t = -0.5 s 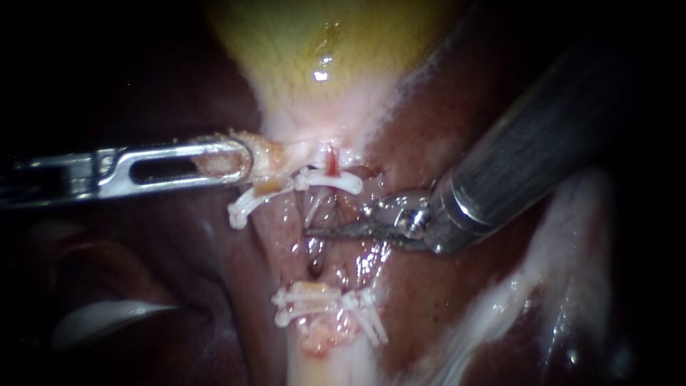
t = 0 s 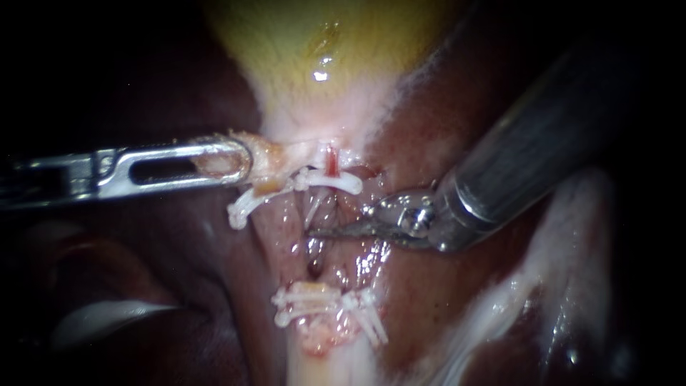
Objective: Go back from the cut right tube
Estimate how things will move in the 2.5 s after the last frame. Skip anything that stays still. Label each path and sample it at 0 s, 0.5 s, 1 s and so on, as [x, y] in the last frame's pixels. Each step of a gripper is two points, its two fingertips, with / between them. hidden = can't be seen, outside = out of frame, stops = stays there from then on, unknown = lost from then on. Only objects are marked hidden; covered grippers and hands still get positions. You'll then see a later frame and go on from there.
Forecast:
left gripper: [252, 160]/[250, 165] [252, 160]/[250, 165] [251, 160]/[249, 165] [257, 159]/[255, 165] [263, 159]/[261, 165] [267, 159]/[265, 165]
right gripper: [310, 232]/[307, 235] [317, 219]/[310, 262] [327, 228]/[332, 279] [360, 216]/[366, 268] [392, 203]/[399, 257] [412, 195]/[419, 251]

